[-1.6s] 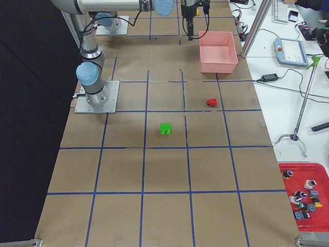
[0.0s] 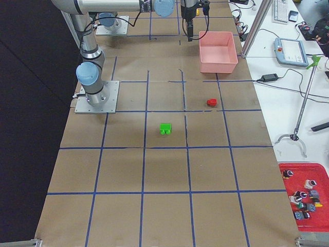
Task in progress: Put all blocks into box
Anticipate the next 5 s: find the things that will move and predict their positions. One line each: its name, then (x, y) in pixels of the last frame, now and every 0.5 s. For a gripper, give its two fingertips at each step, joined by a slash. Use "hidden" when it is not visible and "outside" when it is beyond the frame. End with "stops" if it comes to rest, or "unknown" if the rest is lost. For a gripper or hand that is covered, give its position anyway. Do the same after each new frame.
robot's left gripper: outside outside outside outside outside/(163, 0) (168, 4)/(163, 8) (166, 7)/(161, 11) (166, 8)/(161, 12) (165, 9)/(161, 12) (166, 7)/(163, 10) outside/(173, 2)
robot's right gripper: (189, 31)/(190, 41) (190, 33)/(191, 44) (192, 51)/(195, 63) (184, 80)/(186, 94) (172, 105)/(173, 119) (169, 115)/(169, 128) (169, 119)/(168, 132) (168, 121)/(168, 134) (167, 122)/(167, 135) (166, 123)/(166, 136) (165, 124)/(165, 135)

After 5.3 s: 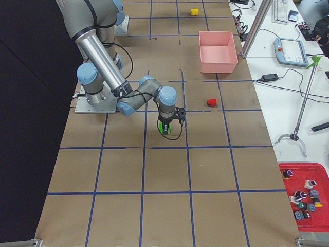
green block: (165, 128) (176, 115) (192, 92) (207, 69) (219, 48) (216, 36) (215, 40) (215, 46) (215, 53) hidden hidden
blue block: hidden (207, 1) hidden hidden hidden (220, 46) (220, 46) (220, 46) (220, 46) hidden hidden
robot's left gripper: outside (208, 0)/(209, 4) (216, 19)/(219, 22) (220, 34)/(222, 38) (223, 29)/(227, 34) (220, 7)/(225, 12) outside outside outside/(198, 4) (195, 7)/(198, 12) (195, 11)/(197, 16)
robot's right gripper: (165, 124)/(164, 133) (174, 113)/(175, 122) (199, 86)/(204, 94) (218, 60)/(226, 65) (218, 44)/(226, 50) (213, 32)/(220, 38) (215, 30)/(222, 35) (216, 30)/(225, 36) (218, 28)/(228, 35) (226, 35)/(232, 44) (218, 69)/(221, 78)

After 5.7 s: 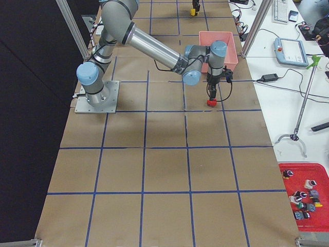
red block: (212, 102) (212, 102) (212, 102) (213, 101) (219, 96) (223, 88) (225, 70) (226, 52) (227, 36) (226, 49) (226, 61)
yellow block: (195, 12) (201, 8) (207, 4) (213, 6) (216, 23) (218, 38) (213, 41) (208, 44) (204, 47) stops
robot's left gripper: (194, 13)/(196, 16) (198, 7)/(199, 10) (208, 0)/(209, 4) (215, 10)/(216, 14) (219, 33)/(219, 37) (220, 37)/(220, 42) (221, 25)/(223, 31) (214, 2)/(215, 8) outside outside outside
robot's right gripper: (210, 91)/(211, 102) (212, 95)/(213, 106) (211, 97)/(212, 108) (211, 100)/(211, 106) (214, 98)/(214, 103) (224, 89)/(225, 93) (236, 62)/(239, 66) (234, 38)/(238, 40) (224, 34)/(228, 36) (220, 33)/(228, 38) (214, 34)/(224, 41)

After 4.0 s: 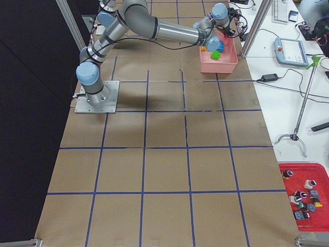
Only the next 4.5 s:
red block: (227, 35) (226, 48) (226, 60) (227, 62) stops
robot's right gripper: (224, 34)/(229, 36) (220, 33)/(228, 38) (214, 34)/(224, 41) (213, 34)/(223, 41) (201, 24)/(209, 33) (175, 24)/(178, 34) (166, 34)/(165, 44) stops

